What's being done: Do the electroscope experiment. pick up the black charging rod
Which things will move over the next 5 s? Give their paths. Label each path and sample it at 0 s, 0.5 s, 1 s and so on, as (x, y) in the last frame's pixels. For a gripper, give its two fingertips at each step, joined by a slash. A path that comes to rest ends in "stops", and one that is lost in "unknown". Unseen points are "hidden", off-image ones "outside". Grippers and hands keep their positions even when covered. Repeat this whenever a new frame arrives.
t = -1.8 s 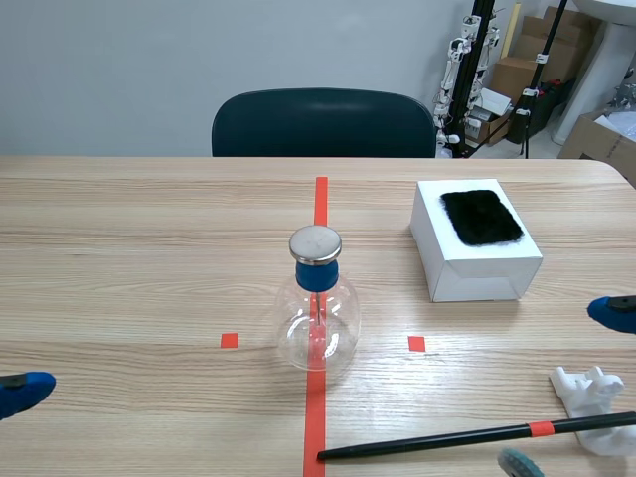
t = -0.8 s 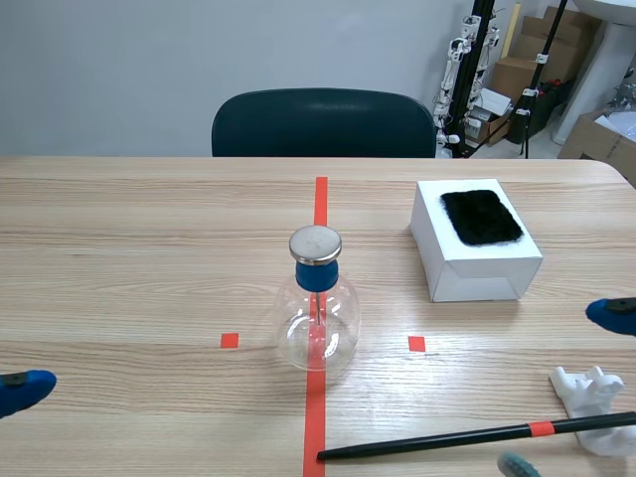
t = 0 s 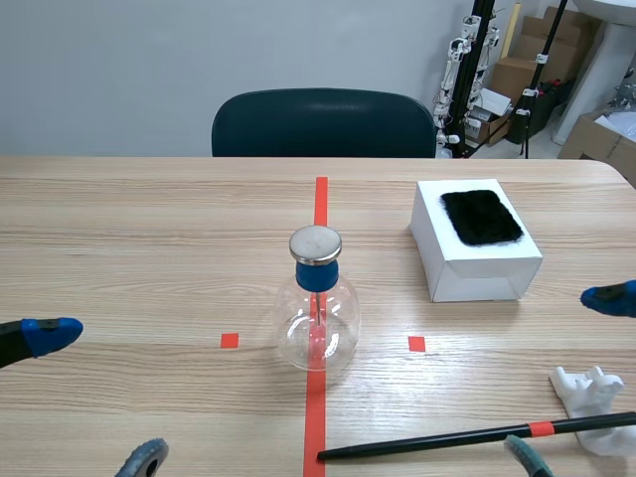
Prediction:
black charging rod with red band: (479, 437) (479, 437) (479, 437) (479, 437) (479, 437) (479, 437) (479, 437) (479, 437) (477, 430) (475, 418) (482, 400)
robot's left gripper: (89, 348)/(162, 454) (90, 311)/(155, 391) (114, 308)/(170, 376) (128, 288)/(180, 349) (144, 296)/(187, 367) (134, 309)/(170, 390) (130, 306)/(167, 381) (137, 306)/(172, 385) stops
robot's right gripper: (515, 435)/(585, 304) (537, 449)/(538, 320) (557, 448)/(532, 330) outside/(528, 380) outside/(518, 382) outside/(514, 380) (541, 463)/(518, 391) (537, 454)/(519, 398) (531, 439)/(522, 410) (528, 430)/(524, 418) (528, 430)/(525, 418)

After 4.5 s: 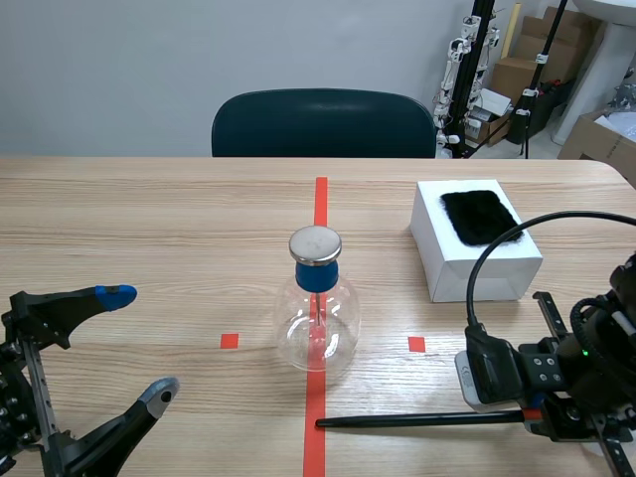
black charging rod with red band: (475, 418) (482, 400) (490, 382) (497, 364) (492, 369) (487, 375) (497, 370) (514, 377) (504, 390) (489, 403) (489, 400)
robot's left gripper: (139, 309)/(173, 390) (139, 309)/(173, 390) (149, 315)/(183, 399) (149, 314)/(184, 397) (148, 312)/(183, 394) (149, 314)/(185, 395) stops
robot's right gripper: (528, 430)/(524, 418) (528, 430)/(525, 418) (534, 425)/(529, 412) (554, 380)/(551, 367) (561, 384)/(558, 369) (560, 387)/(556, 371) (559, 371)/(557, 356) (587, 381)/(586, 363) (597, 381)/(597, 362) (593, 381)/(593, 362) (591, 380)/(591, 362)

